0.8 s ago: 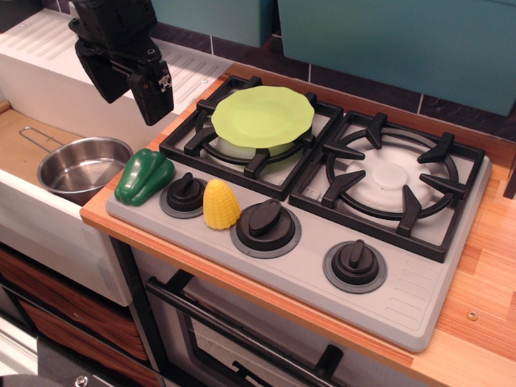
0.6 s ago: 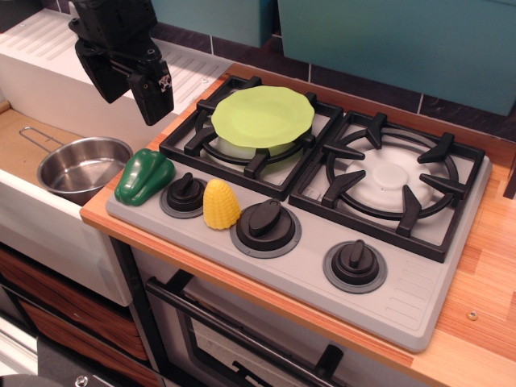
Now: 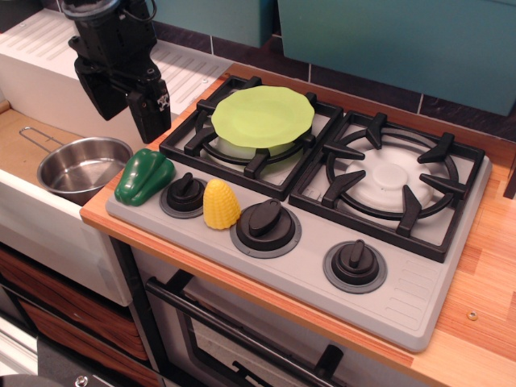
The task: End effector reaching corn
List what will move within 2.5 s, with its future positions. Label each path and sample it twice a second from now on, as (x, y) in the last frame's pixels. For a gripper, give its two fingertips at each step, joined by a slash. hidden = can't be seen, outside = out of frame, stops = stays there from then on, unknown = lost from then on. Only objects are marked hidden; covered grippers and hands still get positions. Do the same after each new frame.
black robot gripper: (109, 118)/(148, 142) (114, 125)/(160, 152) (132, 132)/(182, 163) (154, 130)/(204, 160) (171, 145)/(221, 176) (168, 167)/(215, 200)

